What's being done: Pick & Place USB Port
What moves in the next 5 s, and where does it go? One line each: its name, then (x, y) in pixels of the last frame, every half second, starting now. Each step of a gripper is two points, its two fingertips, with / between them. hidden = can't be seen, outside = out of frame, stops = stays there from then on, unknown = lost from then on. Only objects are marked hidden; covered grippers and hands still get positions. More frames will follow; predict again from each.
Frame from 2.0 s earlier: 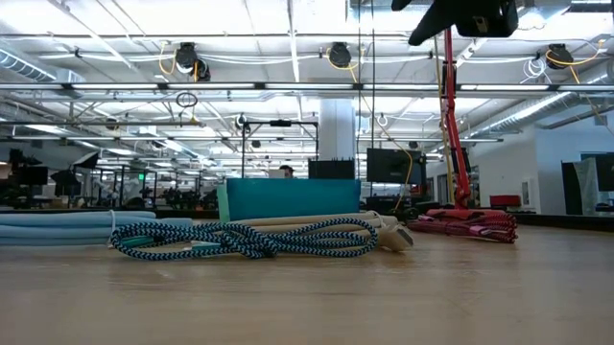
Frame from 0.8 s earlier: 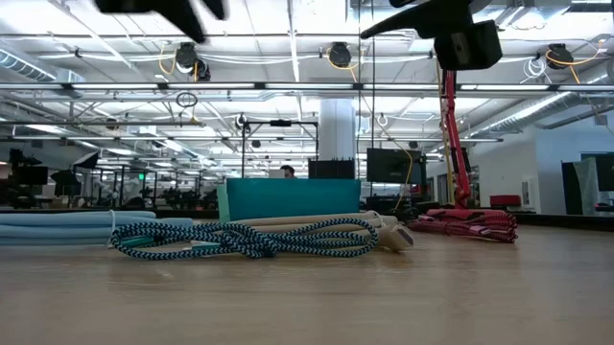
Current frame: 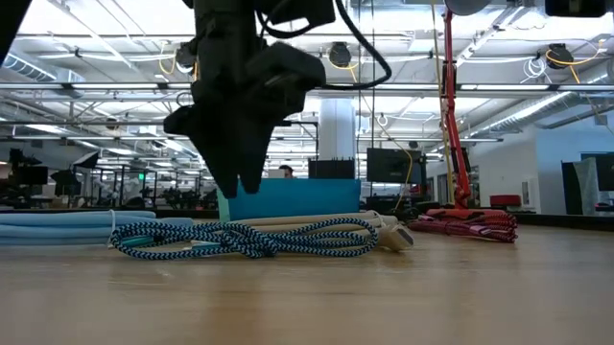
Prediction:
beige cable bundle: (312, 233) (312, 233) (312, 233) (303, 225) (317, 104) (300, 58) (292, 114) (307, 148) (319, 150) (322, 162) (307, 172)
blue and black braided cable: (245, 240) (245, 240) (245, 240) (168, 242) (117, 243) stops
robot's left gripper: (230, 196)/(249, 192) (244, 202)/(280, 194) (227, 230)/(266, 229) (221, 256)/(227, 257) (287, 113)/(292, 110) (247, 77)/(250, 75) (248, 134)/(251, 133) (275, 161)/(278, 160) (284, 166)/(286, 165) (284, 173)/(287, 172) (275, 177)/(277, 176)

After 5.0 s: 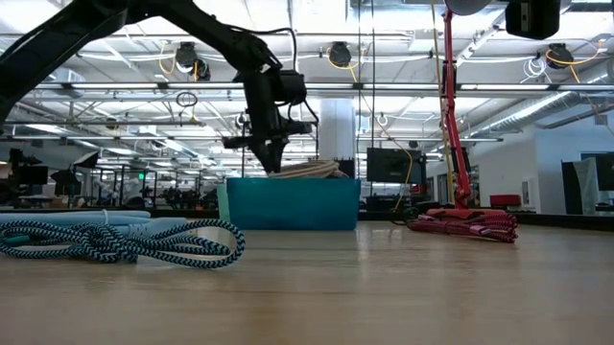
robot's left gripper: (275, 177)/(277, 176) (277, 191)/(280, 190) (274, 192)/(284, 190) (290, 157)/(302, 152) (285, 50)/(293, 38) (220, 12)/outside (134, 50)/(153, 40) (60, 145)/(70, 139) (134, 147)/(144, 135) (189, 135)/(204, 117) (188, 137)/(193, 122)
robot's right gripper: outside outside outside outside outside outside outside outside outside (534, 88)/(540, 103) outside/(609, 104)

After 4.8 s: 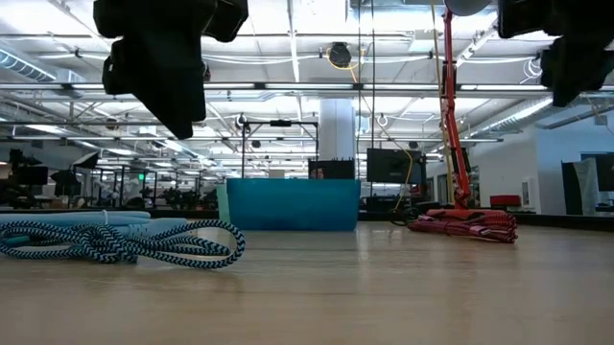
gray cable bundle: hidden hidden hidden hidden (581, 234) (490, 163) (412, 118) (350, 96) (321, 124) (307, 154) (310, 163)
robot's left gripper: (188, 136)/(198, 120) (187, 137)/(186, 125) (167, 138)/(161, 127) (154, 140)/(145, 131) (163, 138)/(158, 131) (161, 139)/(158, 131) (159, 140)/(158, 132) (199, 149)/(210, 142) (226, 93)/(240, 84) (219, 69)/(231, 59) (215, 67)/(228, 57)
robot's right gripper: (567, 77)/(561, 96) outside outside outside (583, 231)/(583, 231) (435, 144)/(435, 144) (344, 57)/(344, 57) (332, 87)/(332, 87) (291, 94)/(291, 94) (288, 143)/(288, 143) (292, 147)/(292, 147)

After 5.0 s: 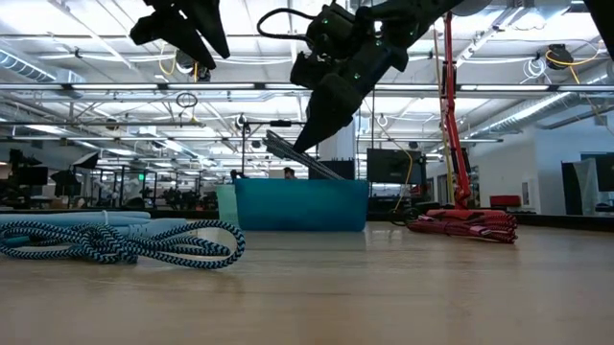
robot's left gripper: (215, 67)/(228, 57) (211, 69)/(224, 60) (200, 70)/(212, 60) (199, 70)/(211, 61) (201, 69)/(214, 60) (200, 69)/(210, 61) (193, 62)/(198, 52) (188, 54)/(190, 44) (87, 161)/(81, 164) (117, 196)/(107, 197) (110, 214)/(98, 218)
robot's right gripper: (292, 147)/(292, 147) (289, 165)/(289, 165) (286, 181)/(286, 181) (284, 178)/(285, 179) (269, 57)/(273, 66) outside (367, 52)/(378, 66) (435, 135)/(462, 142) (396, 151)/(430, 171) (377, 139)/(410, 163) (365, 133)/(396, 157)

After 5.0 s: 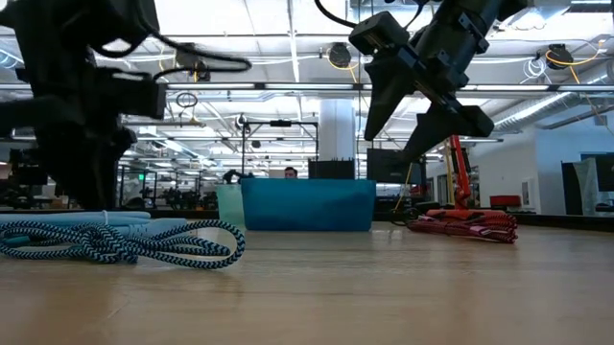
light blue cable bundle: (78, 228) (75, 229) (115, 171) (232, 103) (284, 137) (293, 163) (301, 163) (315, 166) hidden hidden hidden
robot's left gripper: (110, 214)/(98, 218) (93, 248)/(82, 256) (118, 187)/(117, 188) (229, 109)/(231, 109) (276, 146)/(277, 146) (285, 165)/(286, 166) (294, 164)/(296, 164) (303, 178)/(305, 178) (296, 188)/(298, 188) (286, 188)/(287, 189) (293, 201)/(294, 202)
robot's right gripper: (365, 133)/(396, 157) (347, 120)/(378, 147) (343, 114)/(373, 143) (327, 89)/(353, 124) (371, 70)/(388, 96) (381, 66)/(398, 89) stops

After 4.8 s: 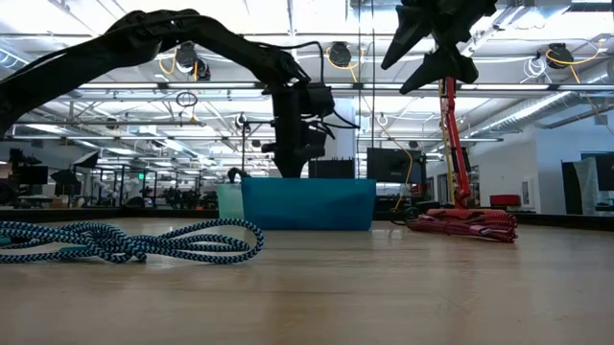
robot's left gripper: (294, 189)/(296, 190) (295, 197)/(301, 200) (293, 163)/(301, 169) (288, 103)/(298, 100) (279, 62)/(286, 47) outside outside outside outside outside outside
robot's right gripper: (381, 67)/(399, 89) (382, 67)/(400, 90) (379, 65)/(397, 88) (379, 65)/(396, 88) (381, 59)/(398, 84) (379, 27)/(395, 59) outside outside outside outside outside

